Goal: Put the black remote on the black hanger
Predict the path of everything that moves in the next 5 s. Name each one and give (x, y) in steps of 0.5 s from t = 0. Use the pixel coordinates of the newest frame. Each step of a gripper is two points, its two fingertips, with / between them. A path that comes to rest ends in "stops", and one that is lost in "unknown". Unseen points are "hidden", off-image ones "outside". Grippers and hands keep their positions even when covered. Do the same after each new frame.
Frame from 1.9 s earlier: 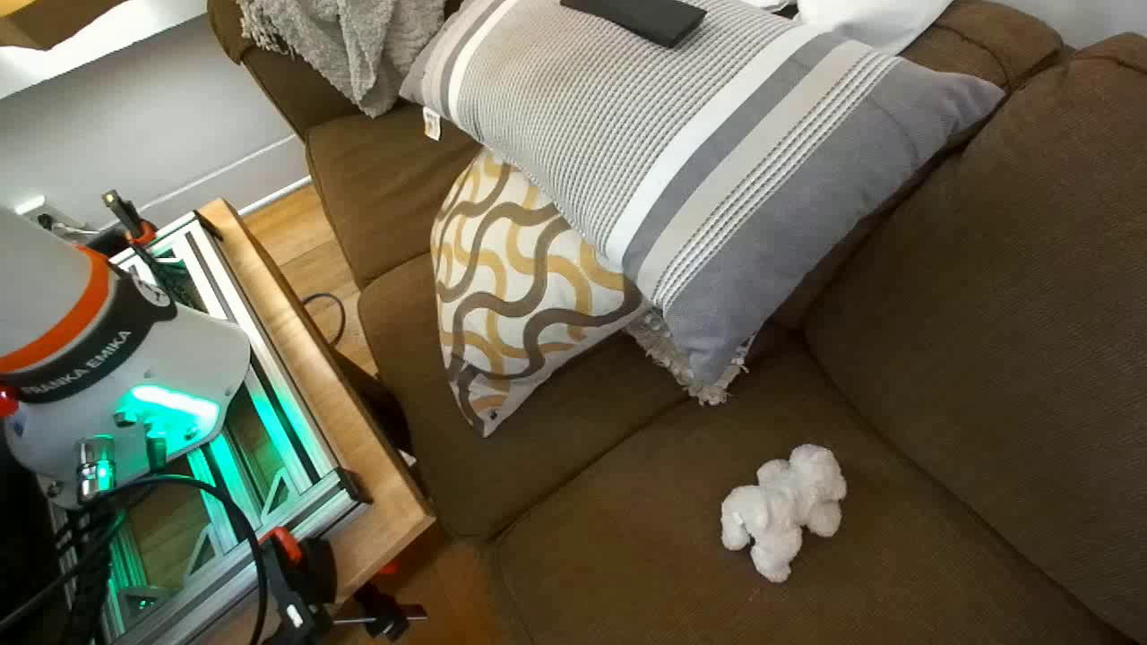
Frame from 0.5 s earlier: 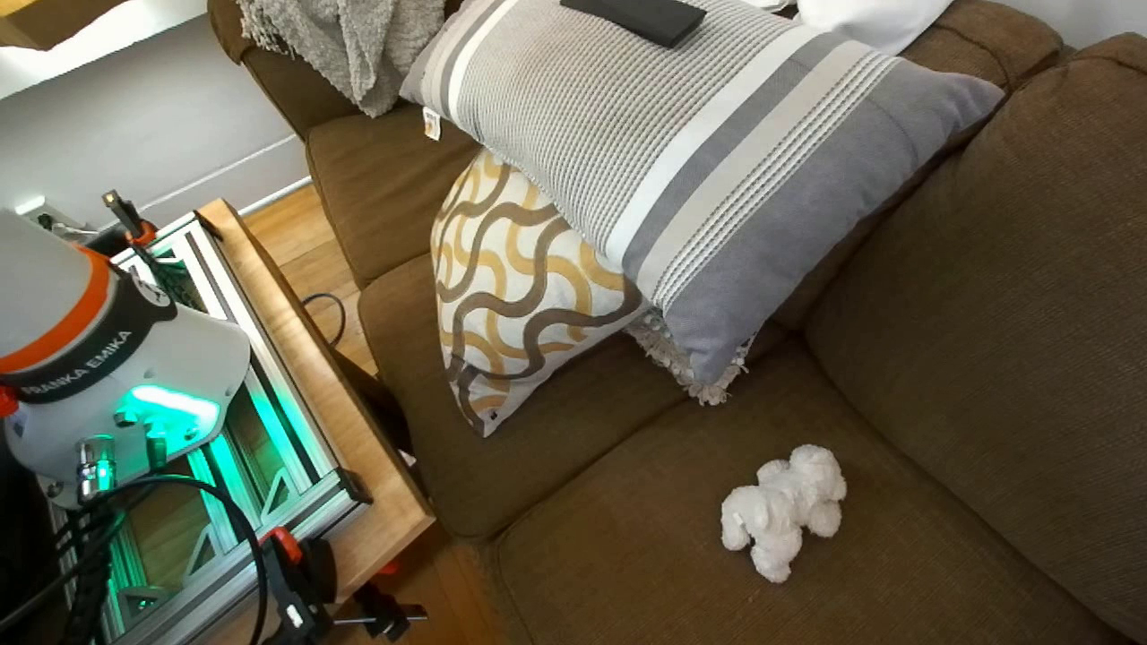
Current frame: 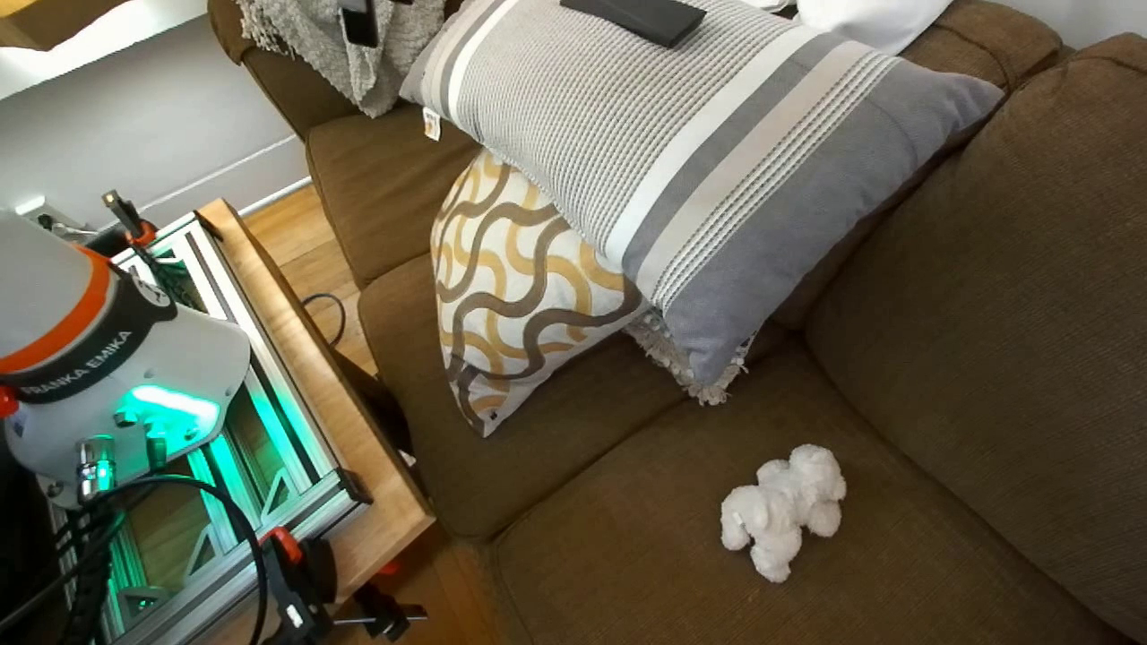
robot gripper: (362, 43)/(405, 2) (397, 9)/(439, 0) outside outside outside outside (602, 13)/(642, 0) outside (590, 14)/(631, 0) (597, 18)/(636, 0) (605, 25)/(637, 0)

